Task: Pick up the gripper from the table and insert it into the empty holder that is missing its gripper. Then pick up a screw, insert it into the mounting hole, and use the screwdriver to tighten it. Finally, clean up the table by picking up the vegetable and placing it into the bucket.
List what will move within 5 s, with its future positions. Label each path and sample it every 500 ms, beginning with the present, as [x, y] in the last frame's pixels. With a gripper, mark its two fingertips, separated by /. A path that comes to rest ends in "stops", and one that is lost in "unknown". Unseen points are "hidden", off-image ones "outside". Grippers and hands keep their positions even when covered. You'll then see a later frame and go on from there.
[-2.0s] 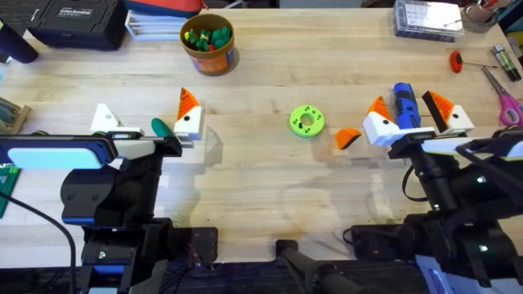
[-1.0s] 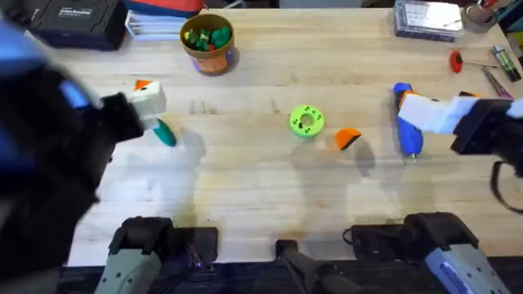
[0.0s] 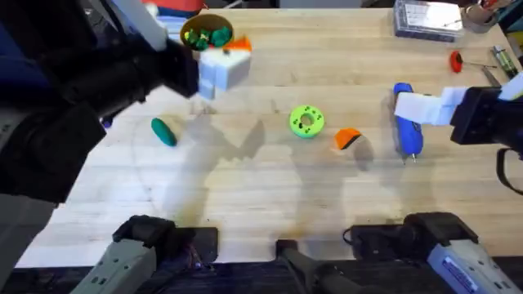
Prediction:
left gripper: [168, 29]/[247, 37] [166, 46]/[251, 75] [179, 68]/[257, 105] [195, 91]/[265, 133] [205, 106]/[269, 151] [206, 106]/[270, 153] [208, 107]/[270, 155] stops
right gripper: [398, 105]/[448, 100] [398, 105]/[448, 100] [398, 105]/[448, 100] [398, 105]/[448, 100] [398, 105]/[448, 100] [398, 106]/[447, 101] [397, 107]/[446, 102] [365, 137]/[387, 127] [339, 139]/[361, 127] [336, 146]/[360, 130] [343, 143]/[357, 133]

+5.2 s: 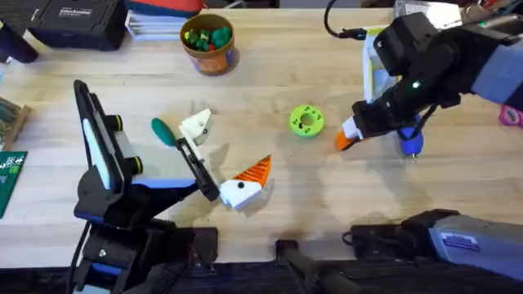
orange gripper finger: [348, 138] [319, 121] [289, 105] [268, 102] [248, 102] [233, 103] [236, 107] [235, 117] [226, 121] [217, 118] [210, 115]
left gripper: [209, 109]/[270, 154] [209, 109]/[270, 154] [209, 109]/[270, 154] [209, 109]/[270, 154] [209, 109]/[270, 154] [209, 109]/[270, 154] [209, 109]/[270, 154] [209, 109]/[270, 154] [206, 108]/[269, 151] [198, 105]/[264, 144] [192, 104]/[260, 138]
right gripper: [346, 141]/[356, 134] [316, 122]/[324, 121] [286, 102]/[292, 108] [268, 97]/[274, 106] [253, 96]/[260, 107] [242, 95]/[249, 108] [243, 99]/[250, 111] [243, 108]/[250, 121] [234, 112]/[241, 125] [223, 109]/[231, 122] [214, 105]/[222, 118]

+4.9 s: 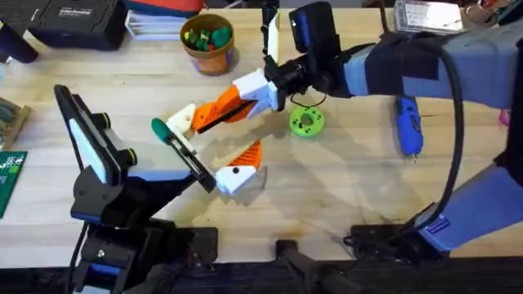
orange gripper finger: [211, 115] [208, 114] [209, 114] [210, 113] [208, 116] [203, 121] [204, 121] [205, 120] [209, 124] [224, 131] [226, 132]
left gripper: [193, 104]/[261, 139] [189, 103]/[257, 136] [191, 103]/[259, 136] [193, 105]/[260, 138] [195, 105]/[261, 139] [195, 105]/[261, 140] [195, 106]/[261, 140] [197, 106]/[262, 142] [204, 108]/[266, 148] [250, 125]/[276, 168] [251, 127]/[276, 170]
right gripper: [215, 105]/[223, 118] [210, 105]/[219, 118] [210, 103]/[219, 116] [211, 101]/[220, 115] [206, 105]/[215, 118] [199, 109]/[208, 123] [200, 109]/[209, 123] [200, 109]/[209, 123] [200, 112]/[214, 125] [197, 110]/[218, 121] [231, 82]/[256, 93]

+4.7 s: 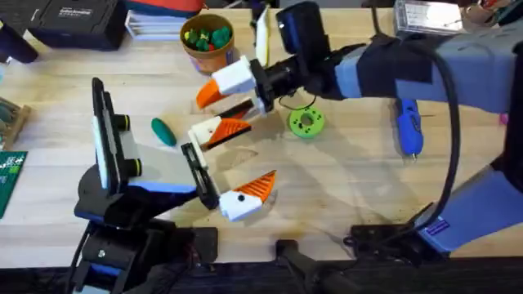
right gripper: [198, 105]/[217, 118] [253, 68]/[281, 76] [288, 79]/[312, 82] [291, 108]/[310, 104] [293, 118]/[308, 114] [296, 124]/[306, 120] [298, 127]/[304, 124] [298, 115]/[301, 113] [269, 94]/[272, 92] [212, 111]/[215, 109] [206, 131]/[209, 130]

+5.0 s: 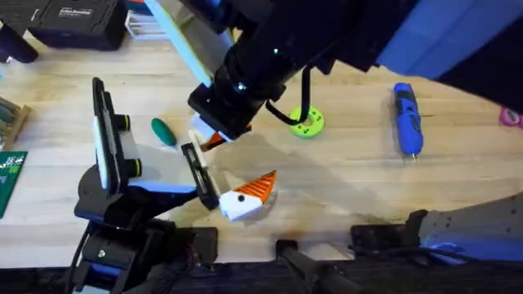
orange gripper finger: [226, 132] [226, 132] [226, 132] [226, 132] [226, 132] [226, 133] [226, 134] [226, 134] [233, 146] [238, 154] [238, 154]
small black screw: hidden hidden hidden hidden hidden hidden [211, 131] [211, 131] [217, 144] [221, 153] [221, 153]
left gripper: [251, 127]/[276, 170] [251, 127]/[276, 170] [251, 127]/[276, 170] [251, 127]/[276, 170] [251, 128]/[276, 170] [252, 128]/[277, 170] [252, 129]/[277, 171] [252, 129]/[277, 171] [259, 140]/[269, 158] [263, 148]/[264, 150] [263, 148]/[264, 150]
right gripper: [206, 131]/[209, 130] [208, 131]/[211, 130] [208, 132]/[213, 129] [204, 138]/[214, 126] [199, 143]/[215, 124] [198, 144]/[209, 113] [263, 136]/[290, 108] [325, 155]/[356, 119] [345, 173]/[372, 129] [347, 161]/[380, 123] [355, 110]/[381, 100]

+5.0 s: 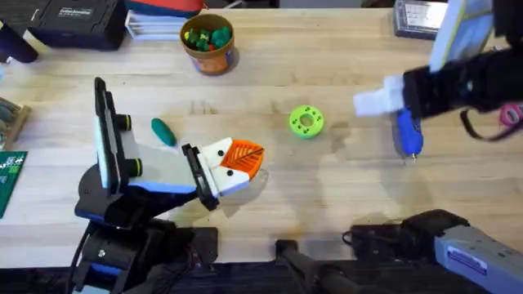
blue electric screwdriver: [408, 120] [408, 120] [408, 120] [408, 120] [408, 121] [432, 92] [440, 60] [359, 44] [281, 56] [217, 65] [212, 69]
right gripper: [355, 110]/[381, 100] [392, 82]/[411, 79] [403, 100]/[424, 94] [388, 109]/[418, 100] [393, 103]/[414, 100] [421, 70]/[441, 70] [434, 33]/[455, 34] [360, 10]/[384, 0] [268, 28]/[294, 5] [193, 46]/[219, 10] [187, 53]/[210, 16]

